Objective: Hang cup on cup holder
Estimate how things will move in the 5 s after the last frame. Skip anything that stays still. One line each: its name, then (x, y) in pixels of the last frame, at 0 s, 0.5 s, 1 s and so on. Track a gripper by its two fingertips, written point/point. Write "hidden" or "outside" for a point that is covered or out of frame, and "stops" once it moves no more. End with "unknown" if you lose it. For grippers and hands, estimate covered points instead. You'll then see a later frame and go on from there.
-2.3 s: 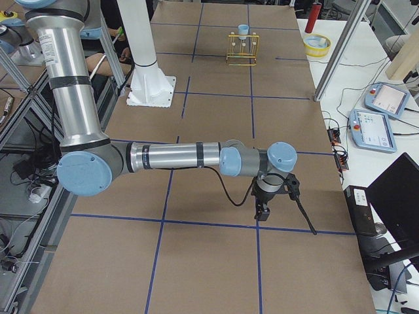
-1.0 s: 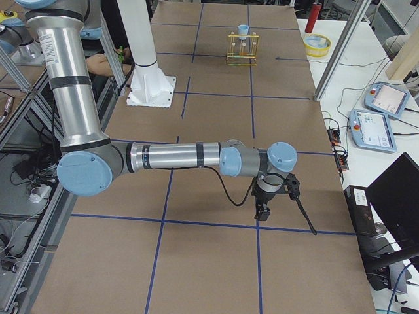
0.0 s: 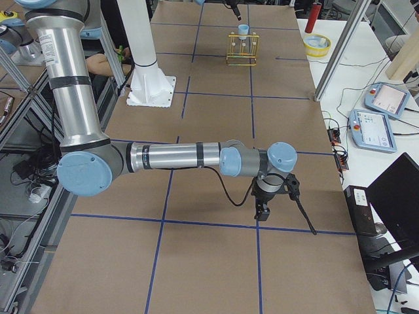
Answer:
robot's left gripper: (234, 19)/(238, 25) (235, 24)/(239, 29) (235, 25)/(240, 31) (238, 28)/(243, 34) (240, 29)/(245, 35) (241, 31)/(246, 37) stops

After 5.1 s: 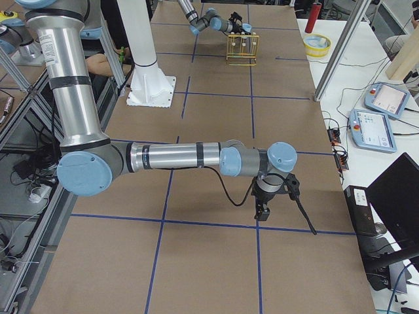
light blue cup: (245, 31) (246, 31) (245, 28) (242, 24) (242, 20) (242, 15) (242, 10) (240, 8) (238, 8) (236, 12) (234, 17)
robot's left gripper: (243, 31)/(249, 37) (243, 33)/(248, 38) (243, 33)/(247, 37) (240, 26)/(244, 30) (243, 19)/(247, 18) (244, 17)/(247, 11) (242, 19)/(246, 9) (239, 18)/(244, 9) (239, 12)/(244, 5) (237, 14)/(241, 9) (235, 22)/(238, 18)

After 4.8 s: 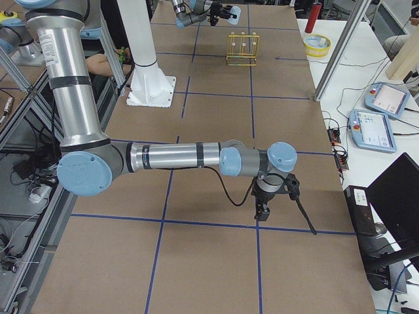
light blue cup: (234, 15) (233, 19) (234, 23) (234, 25) (234, 28) (234, 37) stops
robot's left gripper: (236, 19)/(239, 15) (235, 23)/(237, 20) (236, 26)/(238, 23) (236, 28)/(238, 25) (236, 31)/(238, 27) (234, 30)/(237, 25) (231, 27)/(236, 20) (230, 23)/(237, 11) (237, 18)/(244, 5) (244, 12)/(252, 3) (243, 8)/(251, 6)

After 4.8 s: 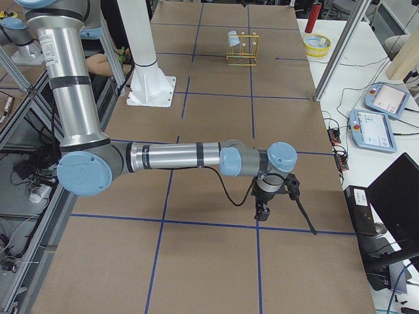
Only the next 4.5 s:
robot's left gripper: (244, 9)/(253, 4) (240, 4)/(247, 6) outside outside outside stops

